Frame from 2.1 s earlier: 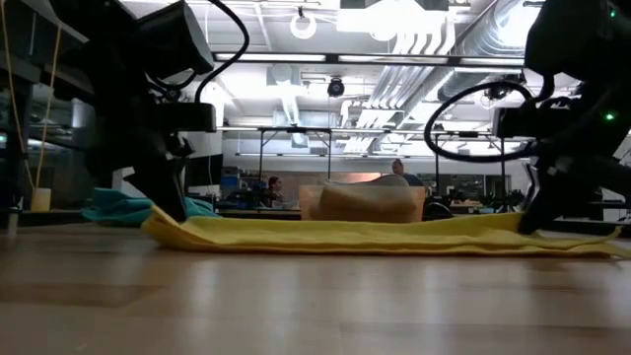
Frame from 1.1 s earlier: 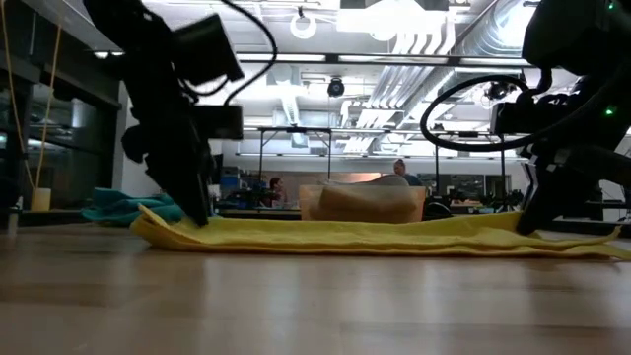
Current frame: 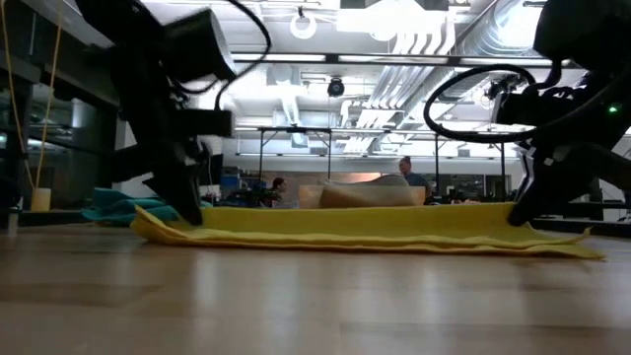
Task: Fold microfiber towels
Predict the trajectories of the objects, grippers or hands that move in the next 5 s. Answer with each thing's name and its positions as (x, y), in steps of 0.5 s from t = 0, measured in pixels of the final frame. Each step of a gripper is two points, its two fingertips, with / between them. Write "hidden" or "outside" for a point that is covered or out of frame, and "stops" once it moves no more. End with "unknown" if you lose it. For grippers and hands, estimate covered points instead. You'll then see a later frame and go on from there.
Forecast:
yellow microfiber towel: (365, 229) (363, 217) (362, 207) (371, 208) (377, 217) (381, 224) (380, 235) stops
robot's left gripper: (197, 225)/(197, 225) (196, 190)/(196, 190) (177, 182)/(177, 182) (167, 187)/(167, 187) (156, 197)/(156, 197) (152, 206)/(150, 208) (155, 199)/(135, 208) (163, 190)/(138, 199) (238, 161)/(225, 159) (244, 132)/(232, 124) (244, 132)/(232, 126)
robot's right gripper: (511, 221)/(511, 221) (506, 185)/(506, 185) (540, 181)/(540, 181) (573, 188)/(573, 188) (602, 221)/(602, 221) (609, 235)/(608, 235) outside/(598, 209) outside outside (600, 154)/(584, 174) (623, 189)/outside

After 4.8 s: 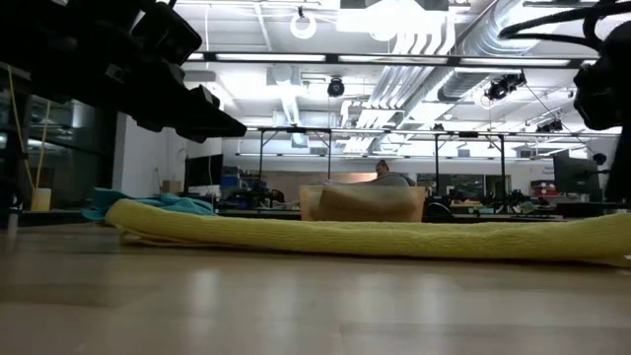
yellow microfiber towel: (377, 238) (377, 238) (375, 238) (373, 238) (360, 236) (399, 233) (392, 223) (382, 216) (370, 210) (356, 207) (336, 206)
robot's left gripper: (244, 132)/(232, 126) (244, 134)/(233, 128) (245, 134)/(236, 129) (246, 135)/(237, 130) (247, 135)/(238, 130) (247, 136)/(239, 131) (224, 172)/(220, 172) (154, 222)/(154, 222) (196, 252)/(196, 252) (211, 249)/(211, 249) (214, 246)/(214, 246)
robot's right gripper: (607, 197)/(629, 228) (601, 219)/outside (566, 234)/(605, 266) (588, 258)/(613, 273) (566, 252)/(586, 260) (580, 235)/(582, 235) (535, 159)/(535, 159) (495, 124)/(495, 124) (439, 116)/(439, 116) (355, 111)/(355, 111) (296, 133)/(296, 133)

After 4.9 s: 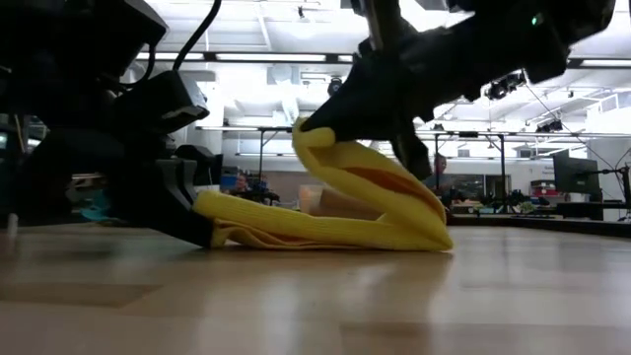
yellow microfiber towel: (340, 205) (320, 211) (314, 213) (308, 216) (302, 218) (302, 218) (298, 226) (293, 232) stops
robot's left gripper: (214, 246)/(214, 246) (215, 246)/(215, 246) (215, 245)/(215, 245) (215, 246)/(215, 246) (172, 229)/(172, 229) (233, 157)/(233, 157) (270, 206)/(270, 206) (244, 247)/(244, 247) (241, 251)/(241, 251) (244, 249)/(244, 249) (248, 246)/(248, 246)
robot's right gripper: (305, 129)/(305, 129) (278, 148)/(278, 148) (238, 151)/(238, 151) (231, 148)/(244, 168) (287, 134)/(306, 149) (359, 194)/(360, 195) (364, 209)/(364, 210) (381, 212)/(381, 212) (420, 199)/(424, 204) (372, 206)/(400, 243) (345, 218)/(370, 252)

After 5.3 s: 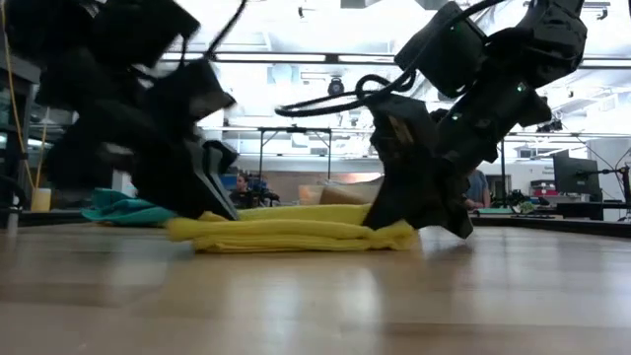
yellow microfiber towel: (297, 230) (308, 181) (276, 155) (288, 163) (332, 171) (346, 174) (293, 148) (281, 169) (316, 195) (352, 192) (388, 175)
translucent orange bin with gray towels: (362, 208) (362, 208) (362, 208) (362, 208) (362, 208) (362, 208) (362, 208) (362, 208) (368, 208) (380, 208) (405, 209)
robot's left gripper: (235, 232)/(235, 232) (208, 29)/(208, 29) outside (206, 5)/(206, 5) stops
robot's right gripper: (369, 243)/(371, 246) (358, 144)/(359, 144) (293, 92)/(293, 92) (315, 159)/(315, 159) (365, 162)/(365, 162) (388, 168)/(388, 168) (314, 131)/(314, 131) (294, 144)/(294, 144) (345, 177)/(345, 177) (380, 181)/(380, 181) (411, 154)/(412, 154)

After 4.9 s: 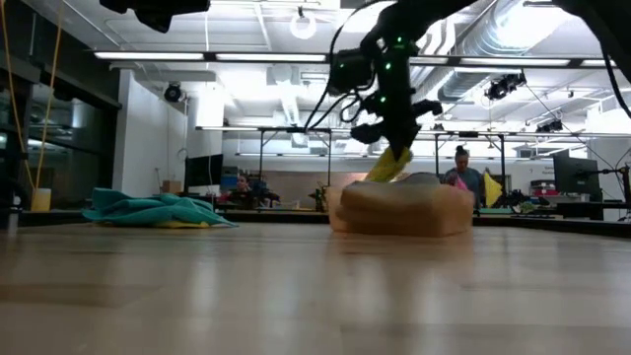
yellow microfiber towel: (380, 181) (421, 151) (423, 129) (381, 156) (399, 154) (414, 139) (429, 136) (444, 133) (442, 130) (441, 128) (444, 136)
translucent orange bin with gray towels: (400, 209) (426, 210) (426, 210) (426, 210) (426, 210) (426, 210) (426, 210) (426, 210) (432, 210) (438, 210) (456, 210)
robot's left gripper: (208, 5)/(208, 5) (209, 5)/(209, 5) (209, 4)/(209, 4) (208, 5)/(208, 5) (205, 12)/(205, 12) (205, 12)/(205, 12) (203, 18)/(203, 18) (247, 77)/(247, 77) (327, 176)/(327, 176) (354, 195)/(354, 195) (387, 187)/(387, 187)
robot's right gripper: (401, 160)/(401, 160) (440, 121)/(440, 121) (433, 95)/(433, 95) (391, 125)/(391, 125) (404, 138)/(404, 138) (454, 89)/(455, 89) (459, 83)/(459, 83) (464, 102)/(465, 102) (460, 91)/(461, 92) (461, 92)/(462, 92) (465, 105)/(466, 106)

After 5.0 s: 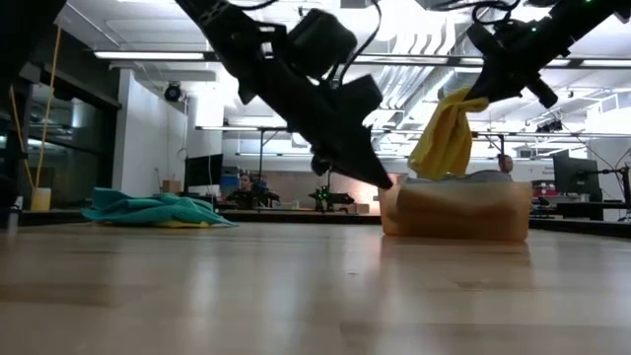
yellow microfiber towel: (444, 136) (438, 137) (438, 137) (413, 145) (387, 163) (412, 177) (437, 178) (465, 183) (491, 183) (500, 179) (499, 177)
translucent orange bin with gray towels: (456, 210) (456, 210) (456, 210) (484, 211) (484, 211) (484, 211) (488, 211) (497, 211) (510, 211) stops
robot's left gripper: (387, 187)/(387, 187) (359, 159)/(359, 159) (378, 208)/(378, 208) (411, 204)/(411, 204) (409, 200)/(409, 200) (409, 199)/(409, 199) (409, 199)/(409, 199) (409, 200)/(409, 200) (407, 200)/(407, 200) (426, 163)/(426, 163) (438, 164)/(438, 164)
robot's right gripper: (465, 105)/(466, 106) (458, 108)/(458, 108) (458, 107)/(459, 108) (427, 97)/(428, 98) (406, 149)/(407, 150) (438, 158)/(438, 159) (483, 176)/(484, 176) (511, 193)/(512, 193) (538, 188)/(539, 187) (546, 178)/(547, 178) (543, 178)/(544, 178)

